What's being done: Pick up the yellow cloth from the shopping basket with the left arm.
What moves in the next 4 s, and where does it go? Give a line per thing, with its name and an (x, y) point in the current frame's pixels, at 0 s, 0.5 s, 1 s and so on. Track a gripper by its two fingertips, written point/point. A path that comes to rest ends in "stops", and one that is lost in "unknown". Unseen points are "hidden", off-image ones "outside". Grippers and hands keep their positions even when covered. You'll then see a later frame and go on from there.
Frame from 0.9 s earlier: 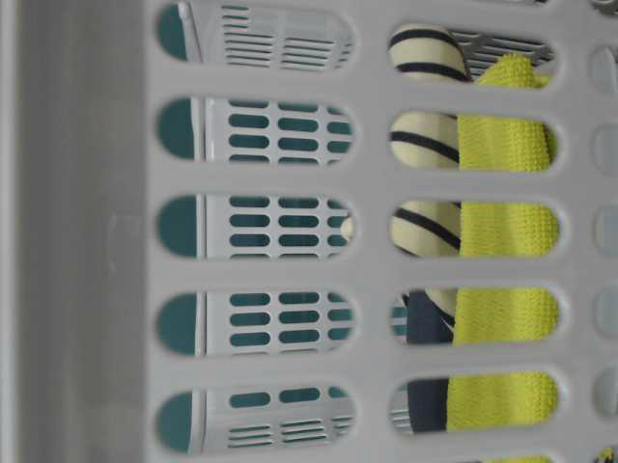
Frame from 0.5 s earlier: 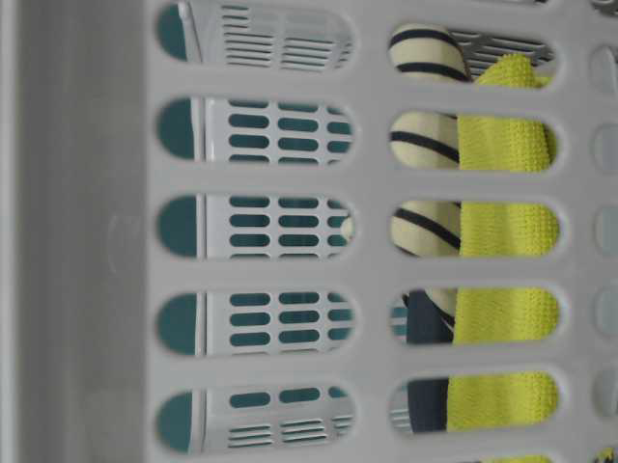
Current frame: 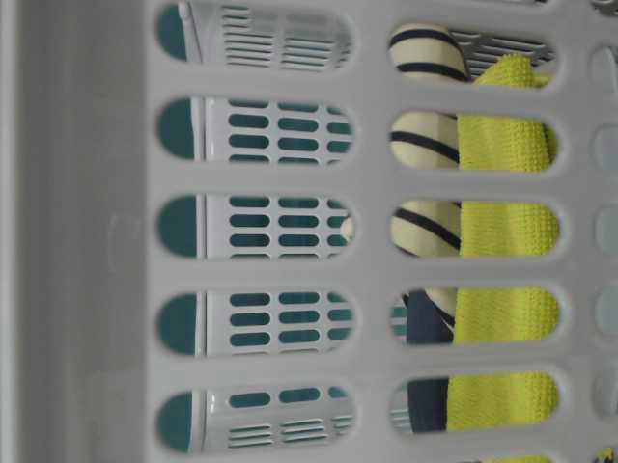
yellow cloth: (514, 265) (514, 265) (517, 267) (523, 271) (507, 291) (298, 269) hidden hidden hidden
robot gripper: outside (286, 303)/(276, 276) (370, 293)/(366, 266) (507, 277)/(514, 250) (540, 301)/(543, 281) (315, 268)/(313, 257) outside outside outside

